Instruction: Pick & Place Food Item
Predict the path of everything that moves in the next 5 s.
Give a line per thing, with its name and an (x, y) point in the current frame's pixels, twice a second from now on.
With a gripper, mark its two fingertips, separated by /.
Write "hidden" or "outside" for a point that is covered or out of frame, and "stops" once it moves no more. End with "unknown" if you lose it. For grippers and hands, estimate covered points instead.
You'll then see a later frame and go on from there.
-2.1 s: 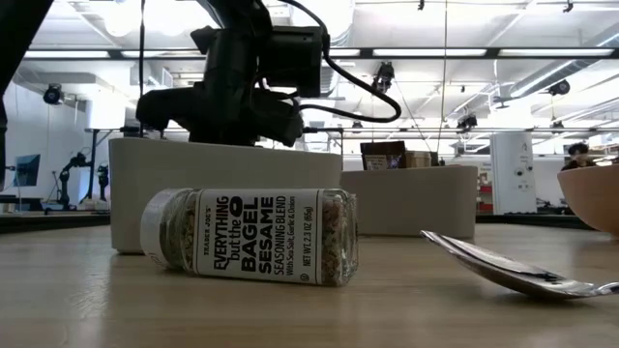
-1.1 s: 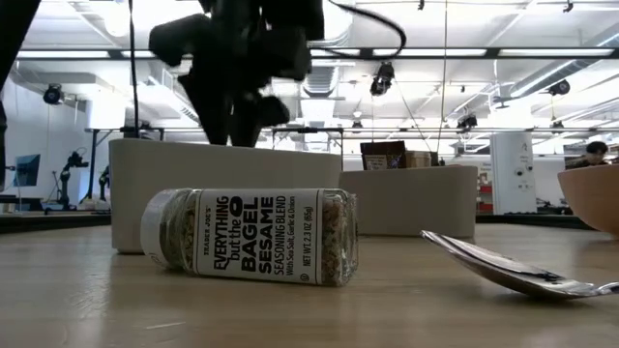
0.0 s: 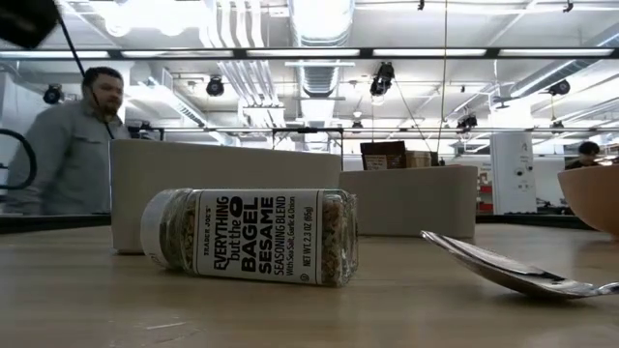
teal utensil: hidden hidden hidden hidden hidden hidden hidden (210, 66) (220, 95) (231, 124) (237, 141)
robot's left gripper: outside outside outside outside outside outside (106, 8)/(106, 7) (203, 99)/(202, 99) (204, 146)/(203, 146) (210, 153)/(209, 153) (206, 161)/(205, 161)
robot's right gripper: outside outside outside outside outside outside outside/(391, 1) outside outside outside outside

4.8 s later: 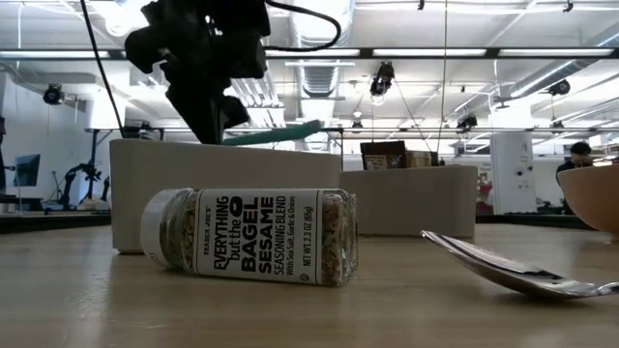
white plastic bin: (225, 196) (218, 196) (200, 196) (196, 196) stops
robot's left gripper: (215, 151)/(215, 151) (203, 175)/(202, 175) (182, 203)/(182, 203) (182, 208)/(180, 207) (182, 209)/(179, 207) (189, 211)/(172, 203) (218, 144)/(198, 122) (191, 127)/(143, 101) (208, 100)/(154, 63) (217, 139)/(125, 75) (235, 178)/(151, 142)

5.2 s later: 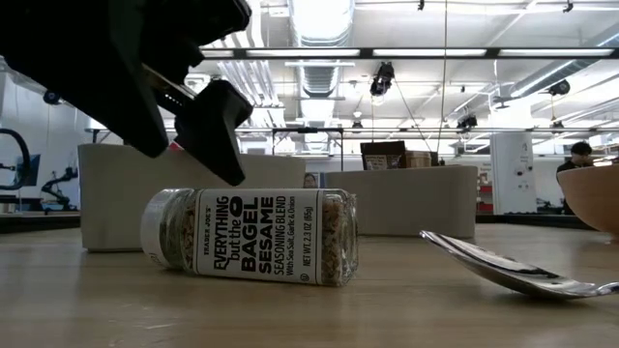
robot's left gripper: (241, 188)/(166, 161) (273, 203)/(212, 188) (286, 222)/(221, 224) (265, 228)/(228, 233) (243, 199)/(196, 181) outside outside outside outside outside outside

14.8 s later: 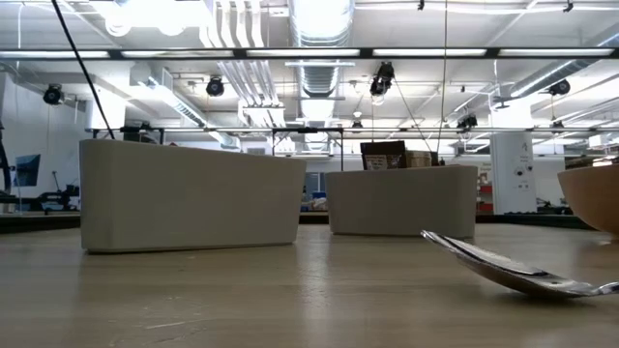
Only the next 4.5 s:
bagel seasoning jar: hidden hidden hidden hidden hidden hidden (335, 3) (370, 77) (373, 135) (368, 155)
robot's right gripper: outside outside outside outside outside outside outside (360, 61)/(375, 69) (364, 130)/(379, 134) (359, 154)/(370, 157)

